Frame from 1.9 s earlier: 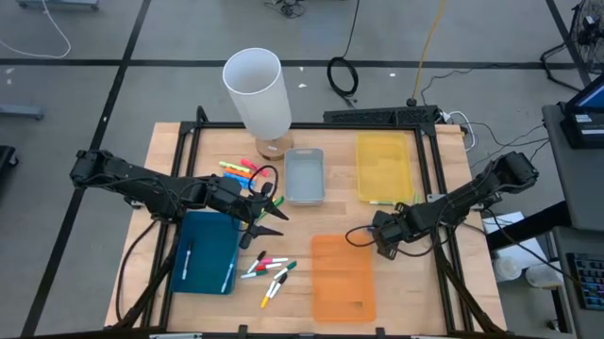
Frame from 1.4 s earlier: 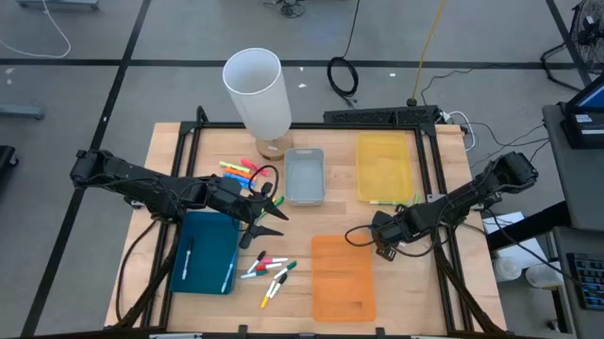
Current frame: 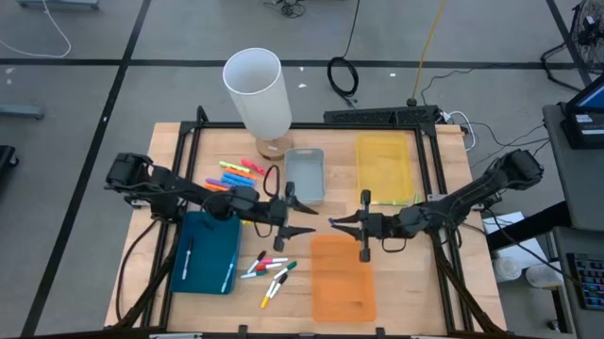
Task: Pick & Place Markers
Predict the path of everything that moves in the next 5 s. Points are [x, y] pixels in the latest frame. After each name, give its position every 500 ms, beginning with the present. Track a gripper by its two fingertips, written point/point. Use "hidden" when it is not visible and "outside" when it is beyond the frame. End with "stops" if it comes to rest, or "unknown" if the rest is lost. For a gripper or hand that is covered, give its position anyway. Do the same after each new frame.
blue pen: [331, 223] [329, 227] [329, 227] [328, 225] hidden hidden hidden hidden hidden [228, 264] [228, 264]
robot's left gripper: [320, 215]/[317, 231] [335, 219]/[332, 234] [339, 223]/[337, 235] [336, 228]/[336, 230] [277, 213]/[278, 215] [223, 231]/[225, 231] [207, 253]/[210, 253] [206, 254]/[213, 256] [258, 253]/[261, 262] [252, 230]/[249, 241] [236, 210]/[232, 221]
robot's right gripper: [331, 223]/[331, 222] [328, 228]/[328, 227] [328, 229]/[328, 228] [329, 233]/[329, 223] [347, 246]/[346, 231] [346, 244]/[346, 231] [346, 242]/[345, 229] [344, 239]/[344, 225] [354, 247]/[353, 232] [370, 247]/[369, 233] [396, 223]/[401, 214]

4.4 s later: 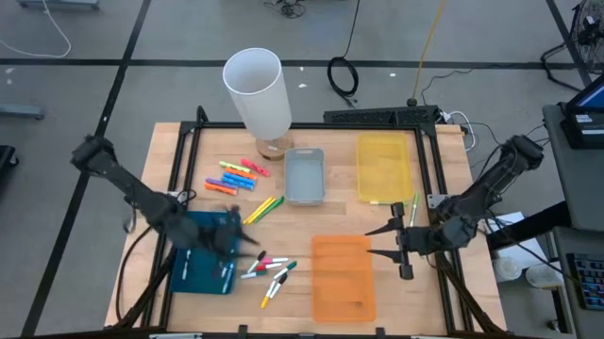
robot's left gripper: [260, 242]/[257, 253] [235, 210]/[231, 220] [234, 208]/[231, 219] [234, 208]/[232, 219] [236, 202]/[234, 213] stops
robot's right gripper: [368, 249]/[366, 235] [379, 229]/[382, 218] [412, 226]/[418, 222] [403, 217]/[414, 213] [387, 222]/[395, 219] [398, 227]/[398, 227] [419, 218]/[419, 218] [419, 220]/[419, 220] [398, 217]/[398, 217] [411, 203]/[411, 203] [412, 204]/[412, 204]

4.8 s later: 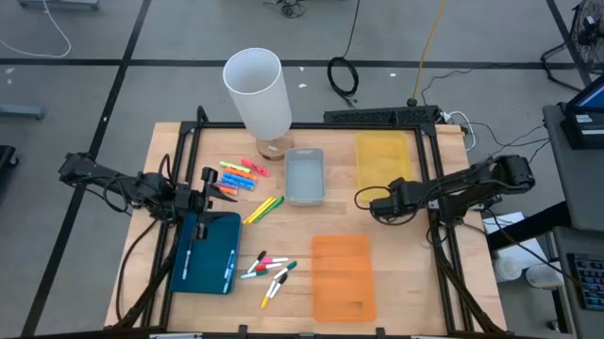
robot's left gripper: [237, 202]/[235, 213] [237, 202]/[235, 213] [237, 202]/[235, 213] [237, 202]/[235, 213] [237, 202]/[235, 213] [237, 203]/[235, 213] [237, 202]/[235, 213] [238, 203]/[236, 214] [238, 203]/[236, 214] [239, 201]/[237, 212] [266, 198]/[265, 215]
robot's right gripper: [411, 202]/[411, 202] [411, 210]/[411, 210] [407, 215]/[407, 215] [384, 221]/[384, 221] [370, 219]/[370, 219] [371, 221]/[373, 214] [374, 216]/[376, 209] [375, 223]/[376, 217] [375, 220]/[376, 220] [355, 211]/[355, 210] [329, 223]/[329, 222]

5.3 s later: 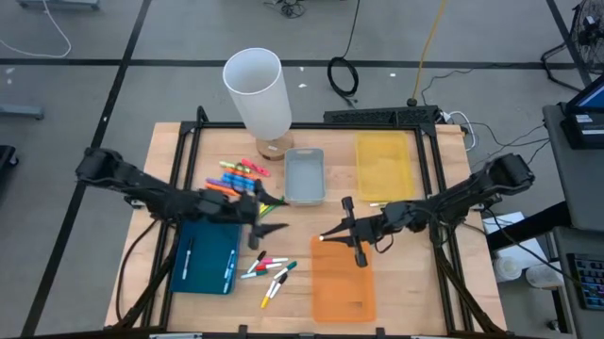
light green pen: [322, 238] [323, 242] [324, 245] [325, 246] hidden hidden hidden hidden hidden [229, 250] [229, 250]
robot's left gripper: [292, 207]/[291, 228] [324, 230]/[321, 249] [336, 234]/[334, 253] [335, 241]/[335, 244] [287, 224]/[287, 227] [213, 241]/[216, 241] [217, 250]/[224, 251] [239, 232]/[243, 238] [267, 258]/[263, 269] [274, 241]/[271, 251] [273, 241]/[270, 251]
robot's right gripper: [322, 238]/[321, 237] [323, 243]/[323, 242] [323, 244]/[323, 243] [324, 247]/[323, 243] [333, 230]/[333, 219] [338, 224]/[338, 213] [337, 222]/[337, 211] [341, 211]/[343, 200] [377, 222]/[379, 214] [381, 220]/[382, 213] [381, 209]/[383, 202]

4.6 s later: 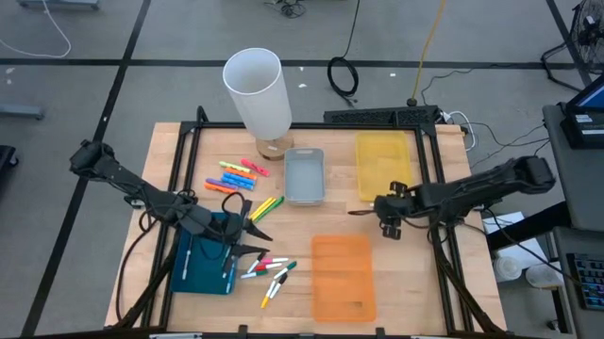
light green pen: [389, 203] hidden hidden [383, 211] [365, 220] [342, 232] [328, 239] [326, 238] [326, 237] hidden hidden
robot's left gripper: [273, 241]/[271, 251] [273, 241]/[270, 251] [273, 241]/[270, 252] [273, 241]/[270, 251] [280, 235]/[278, 245] [306, 223]/[306, 233] [329, 233]/[327, 251] [340, 237]/[338, 254] [332, 235]/[332, 238] [263, 226]/[264, 228] [205, 239]/[210, 240]
robot's right gripper: [381, 218]/[382, 211] [381, 211]/[383, 204] [380, 218]/[381, 215] [378, 218]/[378, 218] [348, 218]/[348, 217] [333, 236]/[333, 235] [326, 240]/[326, 239] [326, 240]/[326, 239] [327, 241]/[325, 234] [341, 236]/[340, 227] [345, 233]/[344, 224]

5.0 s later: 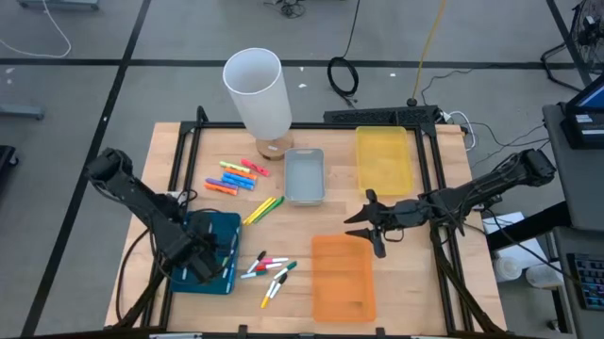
robot's left gripper: [205, 239]/[210, 240] [203, 239]/[213, 242] [226, 231]/[234, 240] [263, 245]/[262, 260] [252, 219]/[247, 232] [254, 190]/[250, 203] [261, 180]/[259, 191] [258, 162]/[261, 170] [244, 163]/[250, 171] [228, 185]/[232, 194] [216, 188]/[220, 197]
robot's right gripper: [345, 233]/[344, 224] [345, 232]/[344, 224] [352, 229]/[351, 220] [371, 214]/[370, 205] [376, 210]/[376, 202] [380, 196]/[382, 188] stops

